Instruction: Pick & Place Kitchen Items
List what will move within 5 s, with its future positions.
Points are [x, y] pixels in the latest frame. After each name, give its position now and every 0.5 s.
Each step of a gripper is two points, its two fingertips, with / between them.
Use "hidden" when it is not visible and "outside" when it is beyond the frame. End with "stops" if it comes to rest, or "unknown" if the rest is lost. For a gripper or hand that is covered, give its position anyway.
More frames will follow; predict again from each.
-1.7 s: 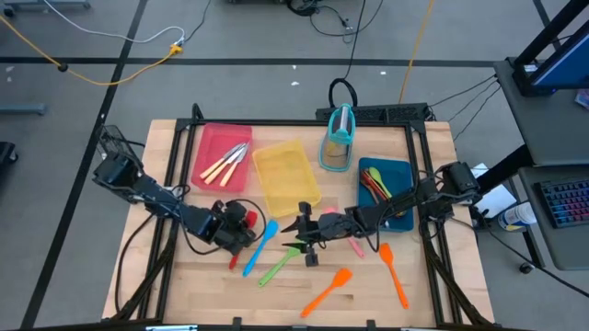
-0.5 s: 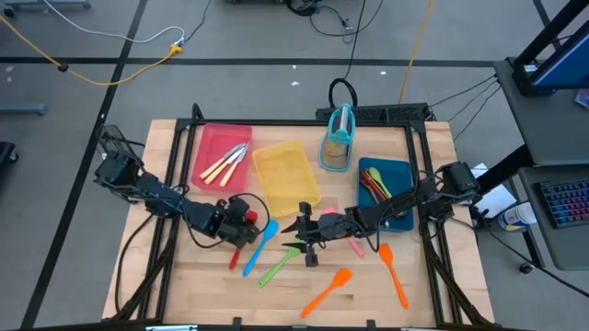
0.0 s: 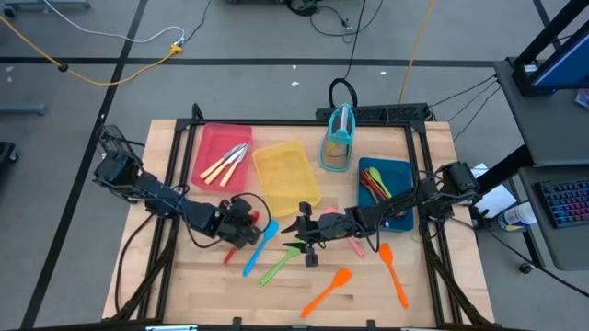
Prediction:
red spatula: [243, 236] [241, 243] [267, 226] [288, 184] [287, 176] [283, 176] stops
robot's left gripper: [252, 219]/[253, 220] [254, 228]/[255, 229] [282, 216]/[282, 217] [297, 162]/[298, 163] [295, 157]/[296, 158] [289, 157]/[291, 159] [291, 158]/[296, 162] [289, 169]/[291, 177] [264, 213]/[263, 222] [264, 220]/[264, 230] [264, 221]/[264, 230]
robot's right gripper: [282, 243]/[281, 233] [282, 243]/[281, 233] [291, 243]/[291, 233] [297, 251]/[296, 241] [296, 250]/[295, 240] [296, 250]/[295, 240] [296, 250]/[295, 240] [299, 261]/[296, 251] [292, 265]/[289, 250] [297, 249]/[296, 236] [297, 244]/[295, 232]

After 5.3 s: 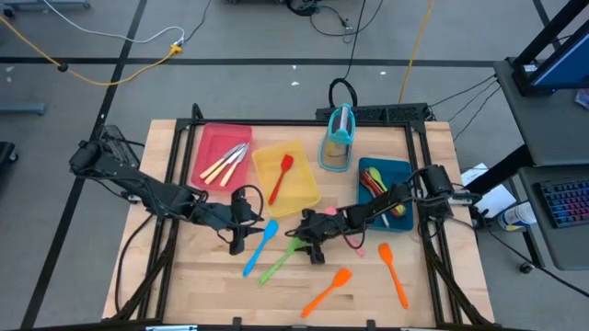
green spatula: [284, 258] [283, 256] [283, 255] [283, 255] [283, 255] [281, 255] [279, 256] [277, 252] [302, 187] [298, 172] [292, 178]
robot's right gripper: [298, 243]/[297, 230] [303, 244]/[302, 235] [299, 247]/[299, 247] [298, 252]/[296, 246] [302, 245]/[300, 232] [303, 246]/[301, 236] [296, 244]/[296, 244] [299, 247]/[299, 246] [322, 195]/[323, 195] [305, 180]/[305, 180] [309, 186]/[309, 185]

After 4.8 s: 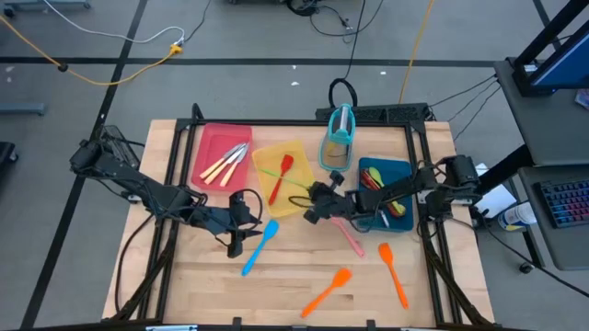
robot's left gripper: [262, 224]/[262, 233] [262, 221]/[263, 230] [262, 221]/[263, 230] [264, 229]/[266, 237] [264, 230]/[269, 237] [268, 230]/[272, 236] [271, 233]/[271, 233] [272, 227]/[275, 233] [272, 224]/[277, 232] [269, 224]/[273, 232] [272, 229]/[272, 229]
robot's right gripper: [307, 187]/[308, 187] [309, 182]/[310, 182] [306, 184]/[309, 179] [290, 193]/[292, 187] [286, 214]/[288, 202] stops

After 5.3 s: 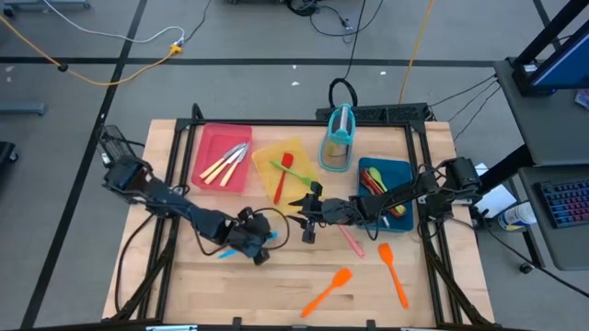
blue silicone spoon: [250, 245] [256, 234] [270, 211] [274, 188] [277, 182] [281, 178] [285, 176] stops
robot's left gripper: [271, 235]/[271, 236] [276, 225]/[276, 226] [294, 205]/[294, 206] [296, 189]/[296, 190] [300, 189]/[300, 189] [299, 186]/[299, 188] [304, 180]/[302, 187] [307, 187]/[305, 196] [301, 209]/[299, 218] stops
robot's right gripper: [286, 215]/[288, 205] [290, 218]/[292, 207] [296, 246]/[296, 235] [300, 258]/[299, 247] [301, 257]/[301, 247] [301, 257]/[301, 247] [303, 264]/[303, 254] [320, 288]/[316, 274] [345, 292]/[340, 278] [344, 283]/[340, 268] [344, 280]/[340, 267]

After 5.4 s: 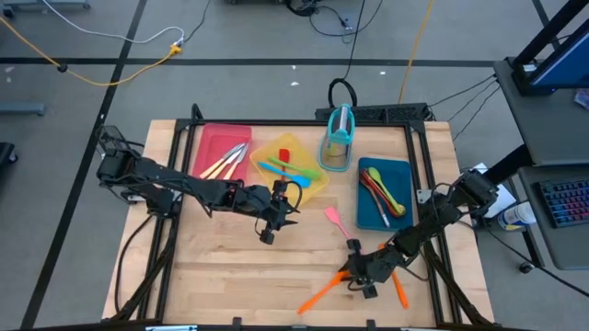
orange silicone spoon: [327, 288] [320, 279] [314, 269] [304, 240] [289, 189] [284, 167] [288, 172] [289, 176] stops
robot's left gripper: [300, 212]/[297, 221] [300, 212]/[297, 221] [298, 214]/[296, 223] [281, 216]/[280, 225] [245, 191]/[246, 200] [237, 192]/[238, 201] stops
robot's right gripper: [343, 278]/[341, 271] [338, 279]/[338, 278] [334, 275]/[334, 273] [321, 240]/[321, 238] [305, 191]/[305, 189] [294, 172]/[295, 171] [298, 178]/[298, 177] [298, 182]/[299, 179] [290, 191]/[293, 185] [290, 213]/[293, 203] [311, 218]/[315, 208]

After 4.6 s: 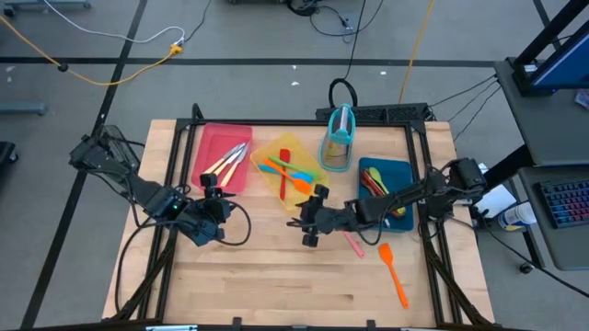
pink spatula: [342, 229] [342, 229] [342, 229] [342, 229] [342, 229] [342, 230] [341, 230] [341, 227] [340, 226] [333, 224] [325, 220]
robot's right gripper: [292, 216]/[295, 204] [317, 218]/[321, 209] [325, 216]/[330, 207] [329, 216]/[334, 208] [330, 212]/[337, 204] [330, 210]/[337, 204] [331, 211]/[336, 207] [326, 214]/[329, 211] [320, 223]/[320, 222] [310, 224]/[311, 223] [284, 217]/[284, 216]

